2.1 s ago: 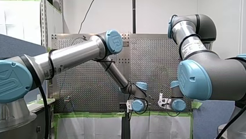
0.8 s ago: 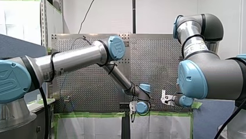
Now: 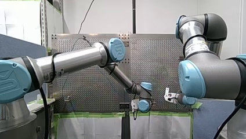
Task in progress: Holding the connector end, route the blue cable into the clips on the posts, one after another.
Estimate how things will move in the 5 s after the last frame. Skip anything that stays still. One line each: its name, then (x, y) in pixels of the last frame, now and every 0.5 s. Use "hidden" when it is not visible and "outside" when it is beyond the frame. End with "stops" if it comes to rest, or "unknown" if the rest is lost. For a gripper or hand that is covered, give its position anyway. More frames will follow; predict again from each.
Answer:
robot's left gripper: (150, 102) (152, 103) (151, 102) (148, 100) (148, 101) (147, 101) (145, 99) (144, 97) (144, 95) (145, 97) (149, 98)

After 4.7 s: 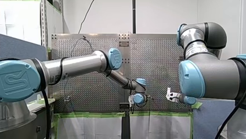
robot's left gripper: (146, 98) (149, 101) (149, 101) (152, 100) (153, 99) (153, 99) (154, 98) (151, 88) (144, 84) (141, 79) (137, 73)

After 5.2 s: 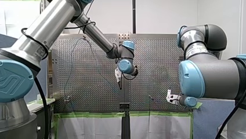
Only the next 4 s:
robot's left gripper: (136, 72) (132, 68) (126, 65) (121, 63) (118, 57) stops
robot's right gripper: (171, 100) (171, 100) (172, 100) (173, 96) (173, 87) (173, 85) stops

